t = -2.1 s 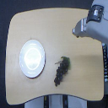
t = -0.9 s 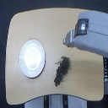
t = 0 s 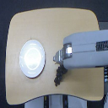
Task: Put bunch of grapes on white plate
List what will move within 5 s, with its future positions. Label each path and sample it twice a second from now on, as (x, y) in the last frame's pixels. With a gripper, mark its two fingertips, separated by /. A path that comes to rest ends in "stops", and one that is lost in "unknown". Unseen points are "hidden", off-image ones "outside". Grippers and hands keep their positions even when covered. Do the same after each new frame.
bunch of dark grapes: (62, 71) (62, 71) (62, 71) (62, 71) (62, 71) (62, 71) (62, 71) (61, 70) (61, 67) (59, 59) (53, 53)
robot gripper: (59, 62)/(72, 61) (60, 63)/(72, 62) (59, 66)/(70, 64) (58, 67)/(70, 66) (58, 68)/(69, 67) (59, 68)/(68, 67) (59, 68)/(66, 67) (60, 67)/(65, 66) (59, 64)/(64, 63) (56, 57)/(61, 56) (50, 50)/(55, 50)

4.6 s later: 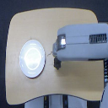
bunch of dark grapes: (58, 57) (51, 52) (42, 49) (31, 51) (28, 54) (28, 55) (30, 57) (31, 58) (31, 59) (32, 59) (32, 60)
robot gripper: (56, 55)/(61, 55) (48, 49)/(53, 49) (38, 46)/(44, 46) (28, 49)/(33, 48) (24, 52)/(29, 52) (25, 53)/(30, 52) (28, 54)/(33, 54) (28, 55)/(34, 55) (29, 56)/(34, 56) (28, 57)/(36, 56) (27, 57)/(37, 56)

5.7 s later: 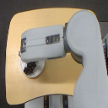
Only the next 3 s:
robot gripper: (26, 57)/(38, 55) (22, 53)/(36, 52) (19, 47)/(33, 47) (18, 40)/(32, 41) (23, 37)/(38, 38) (38, 39)/(52, 40) (55, 41)/(68, 41)

